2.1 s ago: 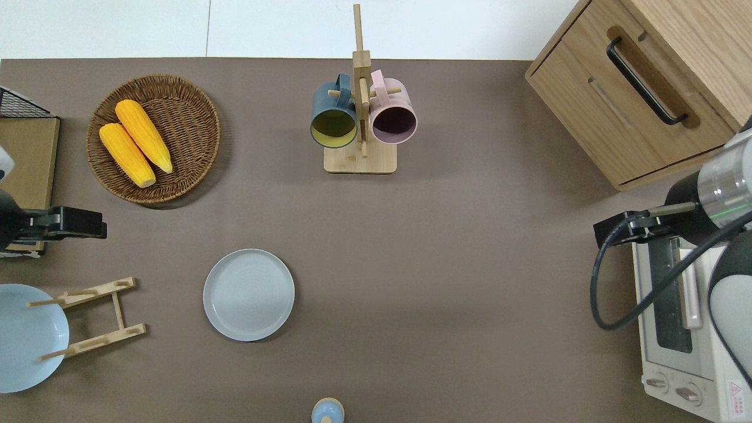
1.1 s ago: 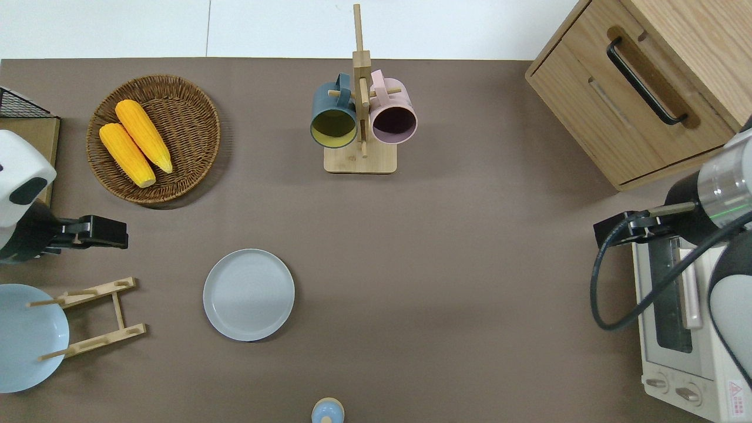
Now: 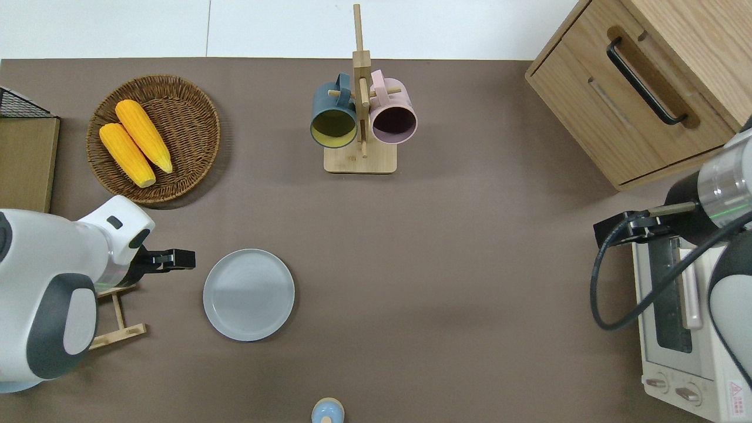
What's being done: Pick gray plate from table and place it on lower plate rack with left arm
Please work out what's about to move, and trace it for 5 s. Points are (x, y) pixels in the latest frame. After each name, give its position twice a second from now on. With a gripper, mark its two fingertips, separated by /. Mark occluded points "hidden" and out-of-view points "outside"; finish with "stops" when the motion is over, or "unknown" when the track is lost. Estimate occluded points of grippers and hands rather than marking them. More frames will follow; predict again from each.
gray plate: (249, 295) (249, 295) (249, 295) (250, 294) (252, 293) (251, 291) (248, 288) (224, 286) (187, 285) (134, 294) (68, 314)
robot's left gripper: (190, 265)/(143, 271) (212, 281)/(169, 287) (223, 289)/(181, 294) (223, 292)/(199, 296) (214, 293)/(210, 294) (213, 293)/(211, 294) (211, 293)/(209, 294) (180, 289)/(178, 289) (134, 292)/(132, 292) (72, 297)/(69, 298) outside

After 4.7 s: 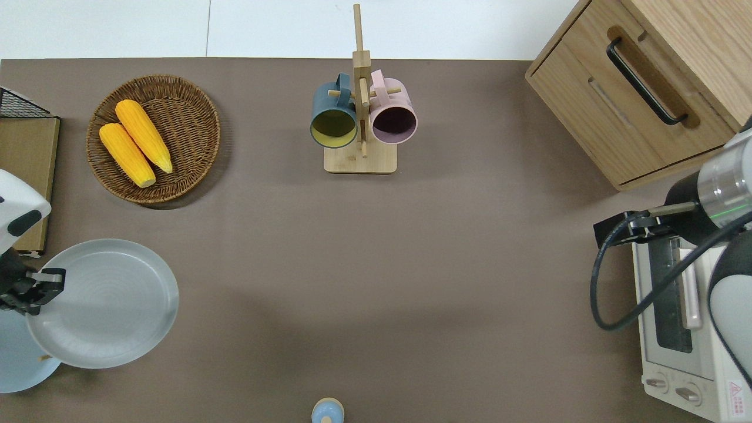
gray plate: (102, 303) (40, 323) (5, 336) (17, 329) (37, 323) (56, 321) (67, 319) (75, 318) (83, 316) stops
robot's left gripper: (38, 308)/(35, 309) outside outside outside outside (3, 329)/(0, 329) (14, 329)/(11, 329) (26, 327)/(24, 328) (36, 327)/(29, 328) (63, 319)/(7, 330) (73, 306)/(5, 310)

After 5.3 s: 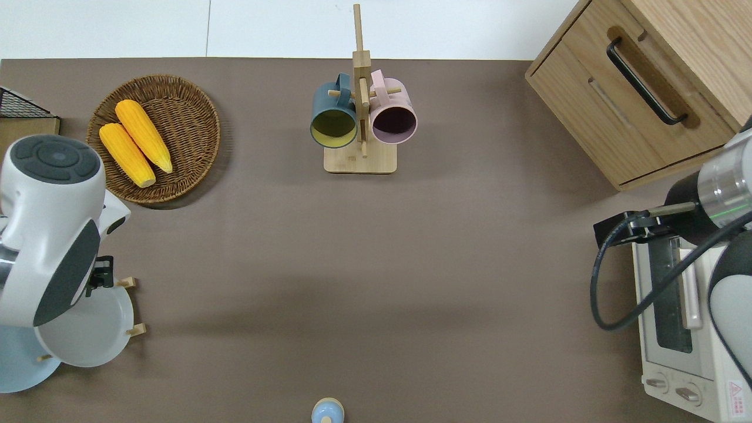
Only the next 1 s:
robot's left gripper: (84, 293)/(14, 295) (153, 272)/(93, 274) (142, 232)/(79, 235)

